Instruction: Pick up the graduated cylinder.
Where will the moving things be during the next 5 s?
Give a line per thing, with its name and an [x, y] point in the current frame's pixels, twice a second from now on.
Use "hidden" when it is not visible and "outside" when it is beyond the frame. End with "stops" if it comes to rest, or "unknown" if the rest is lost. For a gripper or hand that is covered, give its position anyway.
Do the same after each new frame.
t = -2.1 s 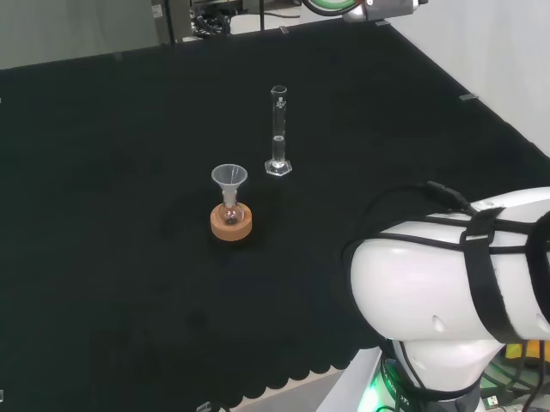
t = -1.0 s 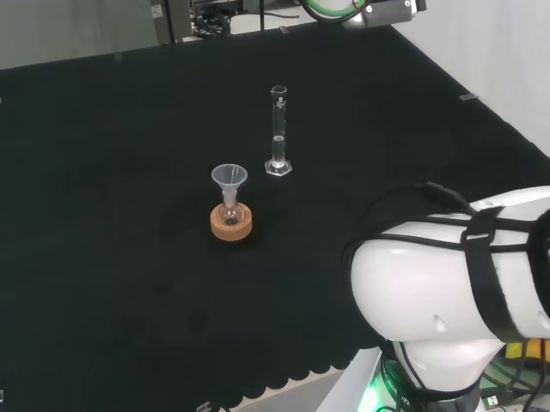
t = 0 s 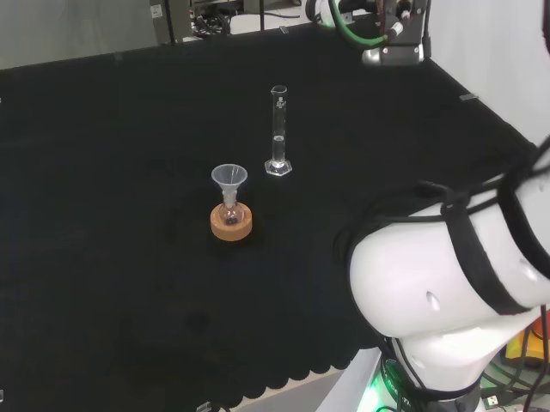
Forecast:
robot's hand: outside [316, 32] [312, 61] [318, 44] [333, 31] [300, 96] [289, 117] [285, 115] [287, 119] [278, 121] [273, 121]

